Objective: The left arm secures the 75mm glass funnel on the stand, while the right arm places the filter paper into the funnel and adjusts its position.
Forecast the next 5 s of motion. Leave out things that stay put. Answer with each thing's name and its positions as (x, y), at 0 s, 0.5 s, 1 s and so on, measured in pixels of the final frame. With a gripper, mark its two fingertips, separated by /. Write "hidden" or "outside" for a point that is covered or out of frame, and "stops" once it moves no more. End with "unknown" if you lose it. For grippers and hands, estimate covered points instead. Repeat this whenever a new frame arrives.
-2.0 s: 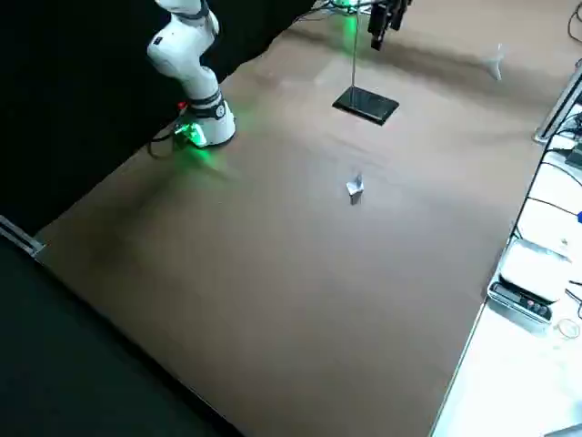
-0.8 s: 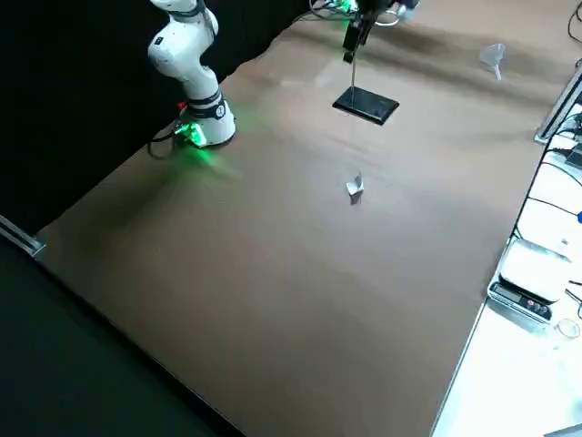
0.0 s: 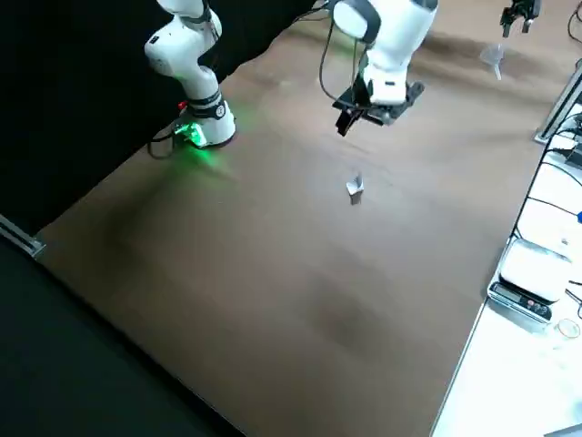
clear funnel: (494, 59) (494, 59) (496, 60) (497, 54) (497, 34) (496, 13) (486, 5) (472, 3) (458, 1) hidden hidden
folded white filter paper: (356, 186) (356, 186) (356, 186) (356, 186) (356, 186) (356, 186) (355, 186) (355, 187) (355, 188) (358, 183) (363, 175)
robot's left gripper: (526, 25)/(508, 30) (518, 40)/(500, 44) (512, 48)/(499, 49) (506, 50)/(506, 50) (530, 23)/(529, 24) outside outside outside outside outside outside
robot's right gripper: (343, 130)/(362, 111) (346, 156)/(368, 137) (346, 163)/(365, 146) (339, 172)/(362, 157) (347, 173)/(372, 168) (349, 175)/(371, 174) (359, 181)/(377, 184) (358, 183)/(374, 185) (359, 185)/(372, 188) (364, 186)/(367, 187) (366, 186)/(366, 186)

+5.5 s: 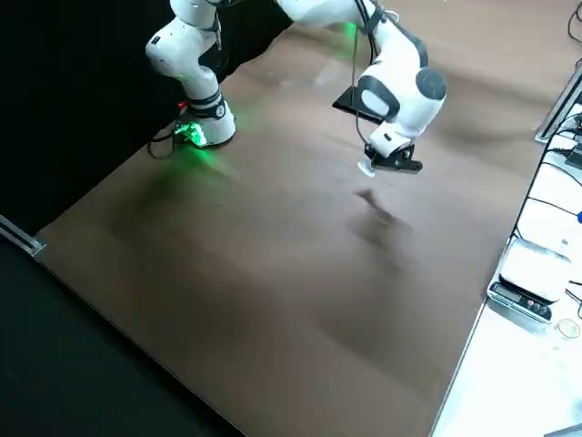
folded white filter paper: (367, 167) (364, 134) (361, 106) stops
robot's right gripper: (378, 165)/(379, 165) (377, 132)/(377, 132) (373, 106)/(373, 106) stops

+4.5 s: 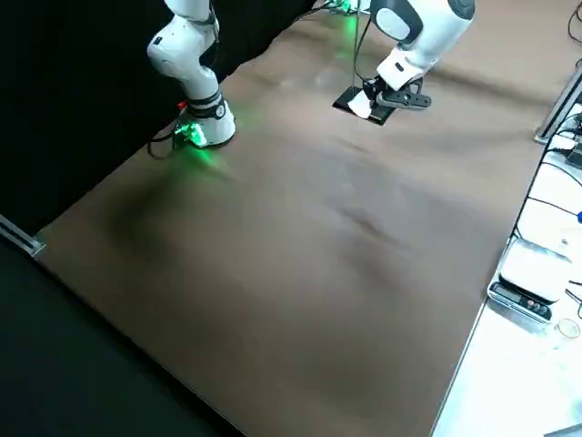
folded white filter paper: (360, 105) (360, 105) (360, 105) (364, 84) (368, 61) (373, 37) (379, 16) (383, 3) (383, 9) (383, 14) (384, 16)
robot's right gripper: (372, 106)/(372, 106) (372, 106)/(372, 106) (371, 106)/(372, 106) (371, 106)/(372, 106) (374, 87)/(374, 87) (386, 28)/(386, 28) outside (391, 5)/(392, 5) (390, 15)/(390, 15) (393, 12)/(394, 12) (388, 15)/(398, 16)

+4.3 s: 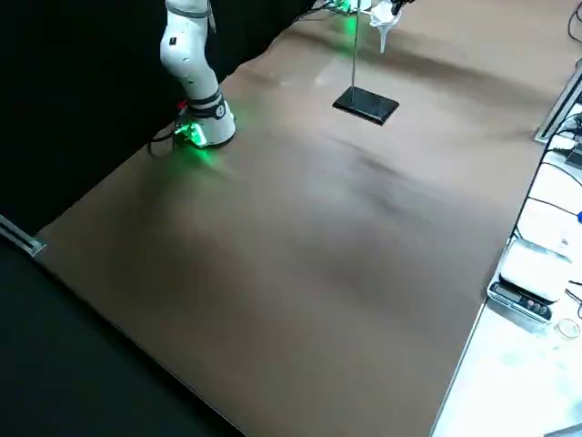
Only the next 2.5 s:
robot's right gripper: (393, 13)/(394, 13) (391, 15)/(395, 15) (389, 14)/(400, 15) (393, 8)/(404, 7) (399, 26)/(412, 22) (381, 49)/(394, 43)

